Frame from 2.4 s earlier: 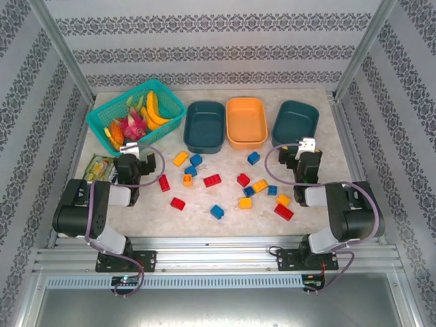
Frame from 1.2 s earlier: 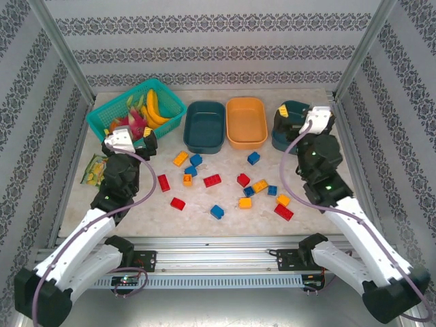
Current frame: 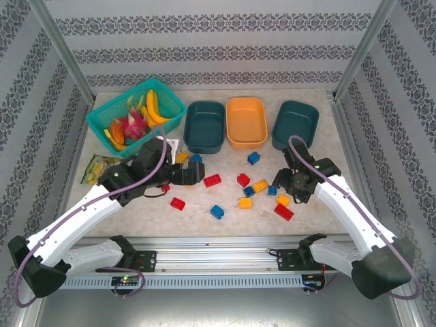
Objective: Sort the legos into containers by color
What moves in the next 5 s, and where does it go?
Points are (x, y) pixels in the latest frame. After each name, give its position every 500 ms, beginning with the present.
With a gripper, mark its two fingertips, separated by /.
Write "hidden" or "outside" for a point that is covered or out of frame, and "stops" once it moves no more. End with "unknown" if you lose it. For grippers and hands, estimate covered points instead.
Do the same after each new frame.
yellow lego brick: (283, 200) (283, 200) (282, 200) hidden (290, 134) (290, 134) (291, 134) (291, 134) hidden (291, 134) (291, 134)
robot's left gripper: (179, 168)/(202, 170) (196, 176)/(219, 179) (197, 176)/(219, 179) (202, 169)/(225, 171) (214, 129)/(236, 124) (229, 119)/(250, 113) (227, 121)/(248, 116) (203, 135)/(224, 130) (178, 171)/(199, 166) (181, 206)/(199, 197) (202, 221)/(219, 208)
robot's right gripper: (280, 184)/(297, 194) (276, 194)/(290, 202) (276, 198)/(288, 205) (281, 176)/(290, 181) (287, 131)/(296, 136) (286, 130)/(296, 135) (288, 119)/(300, 125) (274, 115)/(289, 121) (252, 164)/(267, 166) (238, 203)/(252, 201) (243, 209)/(256, 208)

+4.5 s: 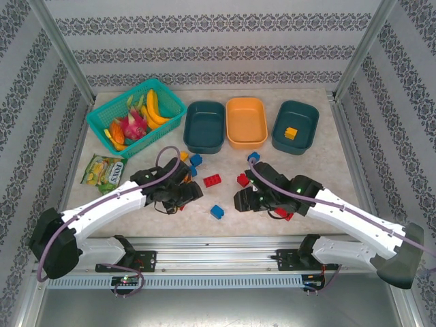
blue lego brick: (217, 212) (217, 212) (218, 212) (219, 212) (218, 212) (219, 213) (226, 194) (238, 144) (245, 132) stops
robot's left gripper: (181, 206)/(199, 197) (201, 221)/(219, 208) (213, 216)/(222, 209) (205, 218)/(221, 206) (194, 216)/(211, 201) (210, 218)/(220, 209) (220, 197)/(225, 193) (235, 125)/(240, 122) (239, 131)/(246, 128) (237, 126)/(250, 120) (193, 123)/(210, 114)
robot's right gripper: (238, 202)/(252, 201) (243, 209)/(256, 208) (245, 209)/(259, 208) (245, 209)/(259, 208) (245, 210)/(258, 208) (246, 210)/(259, 209) (252, 198)/(265, 199) (262, 151)/(273, 158) (263, 144)/(274, 152) (265, 148)/(275, 156) (240, 157)/(253, 160)

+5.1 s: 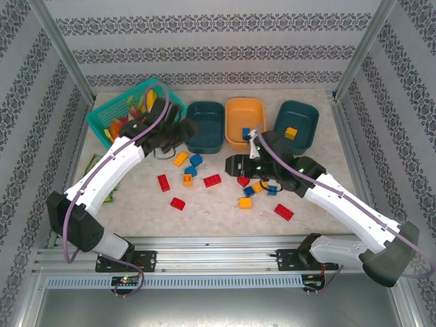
long red lego brick: (163, 183) (163, 183) (163, 183) (165, 175) (183, 138) (202, 127) (204, 133) stops
robot's left gripper: (176, 142)/(193, 132) (149, 188)/(167, 178) (155, 188)/(168, 182) (158, 184)/(165, 181) (183, 134)/(190, 132) (199, 129)/(205, 127) (198, 130)/(211, 127) (193, 95)/(209, 90) (171, 147)/(189, 141) (175, 188)/(191, 183) (179, 188)/(195, 183)
robot's right gripper: (227, 165)/(241, 165) (199, 187)/(214, 183) (197, 185)/(211, 182) (199, 184)/(213, 181) (227, 143)/(242, 147) (242, 134)/(255, 141) (249, 143)/(263, 152) (261, 139)/(276, 147) (270, 160)/(286, 167) (269, 192)/(283, 195) (268, 193)/(281, 196)

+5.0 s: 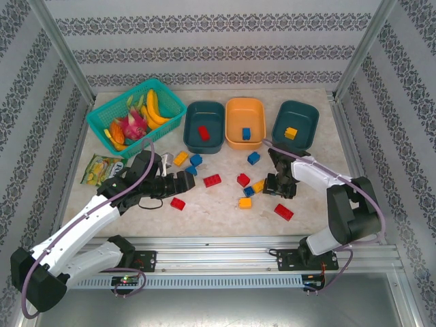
blue lego brick: (272, 190) (272, 191) (270, 176) hidden (240, 139) (240, 140) (240, 140) (240, 140) (240, 140) (240, 140) hidden
red lego brick: (178, 204) (178, 204) (178, 204) (178, 204) (178, 204) (178, 204) (178, 204) (178, 204) (182, 193) (192, 150) (194, 145)
robot's left gripper: (179, 188)/(195, 183) (180, 187)/(196, 182) (181, 181)/(197, 175) (183, 147)/(198, 138) (180, 146)/(195, 136) (165, 167)/(179, 156) (165, 205)/(177, 190) (173, 209)/(181, 196) (175, 205)/(179, 199) (191, 142)/(197, 139) (193, 131)/(199, 130)
robot's right gripper: (268, 193)/(281, 196) (266, 190)/(277, 193) (265, 177)/(273, 178) (242, 133)/(248, 134) (236, 139)/(245, 141) (234, 121)/(246, 123) (206, 188)/(223, 181) (208, 191)/(225, 184) (211, 191)/(227, 185) (225, 156)/(243, 157) (229, 137)/(246, 142)

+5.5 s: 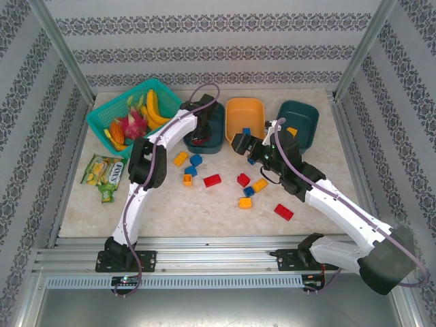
yellow lego brick: (187, 180) (187, 180) (187, 180) (187, 180) hidden hidden hidden hidden (288, 141) stops
robot's left gripper: (193, 138)/(199, 137) (191, 133)/(204, 131) (153, 134)/(176, 127) (135, 195)/(157, 186) (132, 207)/(153, 198) (134, 207)/(154, 198) (159, 175)/(179, 166) (209, 137)/(229, 132) (229, 127)/(249, 122) (229, 129)/(249, 124) (211, 138)/(233, 133)
robot's right gripper: (235, 137)/(251, 143) (231, 141)/(247, 146) (201, 157)/(219, 157) (181, 178)/(200, 178) (180, 182)/(195, 182) (186, 180)/(193, 180) (206, 156)/(214, 156) (281, 136)/(288, 139) (284, 138)/(290, 141) (280, 138)/(290, 143) (283, 112)/(295, 118)

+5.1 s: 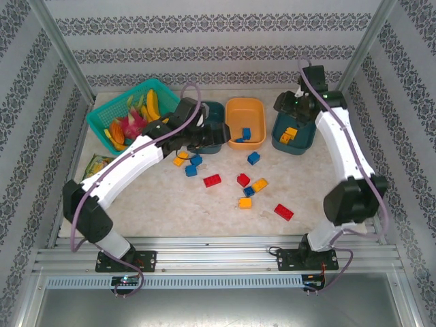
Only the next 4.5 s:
blue lego brick: (191, 171) (191, 171) hidden hidden hidden hidden hidden (236, 135) (234, 131) (234, 131)
robot's left gripper: (205, 141)/(227, 136) (167, 170)/(190, 165) (137, 196)/(159, 188) (131, 202)/(154, 194) (133, 201)/(156, 194) (171, 165)/(194, 160) (193, 142)/(214, 135) (192, 142)/(213, 135) (183, 149)/(204, 142) (168, 161)/(190, 153)
robot's right gripper: (279, 107)/(292, 113) (225, 162)/(244, 162) (183, 177)/(205, 174) (187, 172)/(200, 171) (189, 172)/(198, 171) (221, 129)/(231, 131) (234, 129)/(242, 132) (232, 134)/(242, 137) (232, 121)/(245, 126) (248, 105)/(260, 110)

